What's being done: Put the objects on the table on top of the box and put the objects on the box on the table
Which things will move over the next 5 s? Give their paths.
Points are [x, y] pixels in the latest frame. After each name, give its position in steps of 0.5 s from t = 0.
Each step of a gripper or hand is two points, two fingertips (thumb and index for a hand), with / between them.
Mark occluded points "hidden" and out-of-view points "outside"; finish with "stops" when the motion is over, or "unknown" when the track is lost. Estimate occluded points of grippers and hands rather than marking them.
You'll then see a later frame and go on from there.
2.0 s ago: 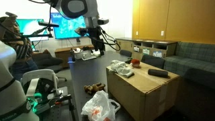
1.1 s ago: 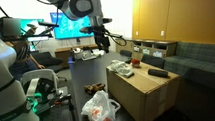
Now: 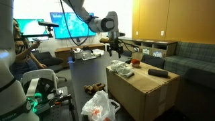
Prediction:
white cloth: [121, 69] [121, 69] [122, 69] [122, 70] [121, 69] [121, 69] [118, 72] [112, 76] [102, 83] [107, 94] [122, 108]
human hand on the left: [37, 41]/[40, 43] [37, 45]/[39, 46] [36, 47]/[39, 48] [35, 48]/[38, 49] [34, 46]/[37, 47] outside outside outside outside outside outside
gripper: [120, 58]/[111, 57] [121, 65]/[113, 63] [124, 70]/[116, 67] [123, 71]/[116, 68] [120, 69]/[118, 69] [120, 69]/[118, 69] [119, 68]/[118, 68] [111, 71]/[111, 70] [97, 81]/[97, 80] [103, 83]/[104, 81] [130, 110]/[133, 108]

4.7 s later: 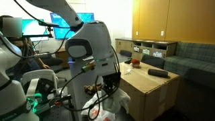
white cloth: [115, 100] [127, 115] hidden hidden hidden hidden hidden hidden hidden hidden hidden
gripper: [114, 94]/[116, 92] outside/[141, 120] outside outside outside outside [119, 120]/[133, 115] [111, 112]/[124, 108] [109, 119]/[123, 116] outside outside

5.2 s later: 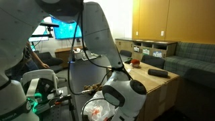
gripper: outside outside outside outside outside outside outside outside outside outside outside/[146, 118]

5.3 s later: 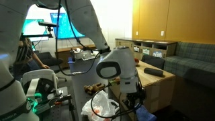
folded blue cloth: [145, 115] [144, 97] [139, 74] [129, 56] [129, 56] [133, 63] [133, 69] [133, 73] stops
human hand on the left: outside [20, 27]/[22, 29] [28, 29]/[31, 31] [36, 33]/[39, 34] [38, 39]/[41, 41] [38, 43]/[41, 45] [36, 45]/[39, 46] [34, 45]/[37, 46] [35, 41]/[38, 43] [39, 42]/[42, 43] [45, 45]/[48, 46]
gripper: [135, 113]/[142, 108] [135, 99]/[140, 93] [132, 75]/[135, 71] [124, 60]/[125, 58] [125, 59]/[123, 58] [130, 67]/[127, 66] [130, 72]/[127, 71] [131, 75]/[127, 73] [132, 74]/[126, 72] [133, 67]/[128, 65] [138, 61]/[135, 57]

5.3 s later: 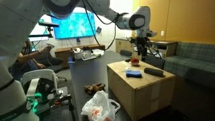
dark grey case: [154, 72] [154, 72] [154, 72] [154, 72] [154, 72] [154, 72] [154, 72] [151, 64] [145, 63] [136, 65] [128, 67]
human hand on the left: [48, 47]/[51, 48] [48, 51]/[52, 52] [48, 54]/[51, 55] [48, 55]/[51, 57] [49, 56]/[53, 58] [49, 55]/[52, 57] outside outside outside outside outside
gripper: [143, 61]/[140, 56] [148, 64]/[144, 59] [151, 70]/[147, 64] [153, 73]/[150, 67] [153, 75]/[151, 69] [154, 76]/[152, 72] [154, 76]/[152, 73] [153, 67]/[151, 64] [146, 64]/[143, 62] [138, 67]/[135, 65] [129, 69]/[126, 67]

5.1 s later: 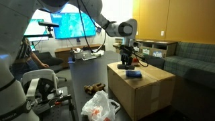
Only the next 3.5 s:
dark grey case: [126, 67] [112, 71] [95, 79] [93, 83] [98, 84] [99, 83] [99, 82] [100, 84]
gripper: [127, 70]/[124, 68] [113, 74]/[110, 71] [94, 81]/[92, 78] [92, 87]/[90, 83] [101, 87]/[99, 83] [102, 87]/[98, 83] [100, 85]/[97, 82] [101, 86]/[98, 81]

